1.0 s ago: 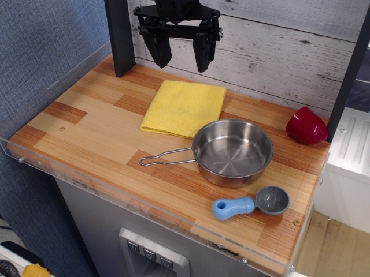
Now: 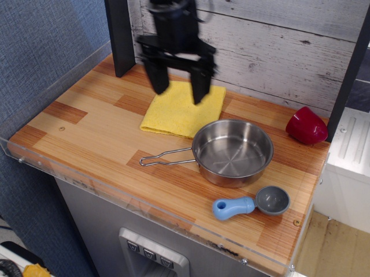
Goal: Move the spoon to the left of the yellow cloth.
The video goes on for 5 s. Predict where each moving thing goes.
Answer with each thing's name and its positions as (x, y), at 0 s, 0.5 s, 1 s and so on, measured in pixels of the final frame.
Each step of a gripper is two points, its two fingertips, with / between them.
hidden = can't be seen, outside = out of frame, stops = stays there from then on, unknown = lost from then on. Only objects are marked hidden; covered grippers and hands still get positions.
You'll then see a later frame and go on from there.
blue-handled gray spoon: (252, 204) (252, 204) (252, 204) (252, 204) (252, 204) (247, 189) (238, 165) (169, 105) (134, 89) (110, 93) (96, 102)
steel pan with wire handle: (224, 154) (224, 154) (224, 154) (225, 151) (228, 146) (234, 140) stops
black robot gripper: (160, 93)/(198, 103) (185, 125)/(219, 144) (195, 165)/(230, 192) (204, 186)/(237, 215) (212, 193)/(242, 222) (223, 189)/(245, 207) (219, 167)/(238, 179) (157, 116)/(175, 121) (123, 99)/(140, 104) (99, 102)/(114, 107) (85, 110)/(100, 117)

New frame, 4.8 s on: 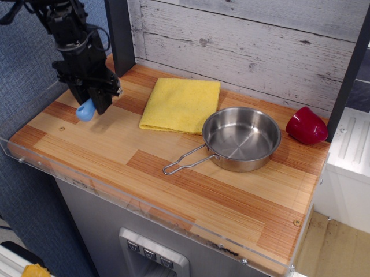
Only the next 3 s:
blue-handled gray spoon: (97, 99) (95, 105) (98, 108) (101, 111) stops
black robot gripper: (87, 108)/(102, 114) (82, 113)/(98, 120) (74, 117)/(97, 125) (65, 122)/(96, 130) (58, 63)/(99, 69) (108, 66)/(148, 73) (137, 67)/(178, 75)

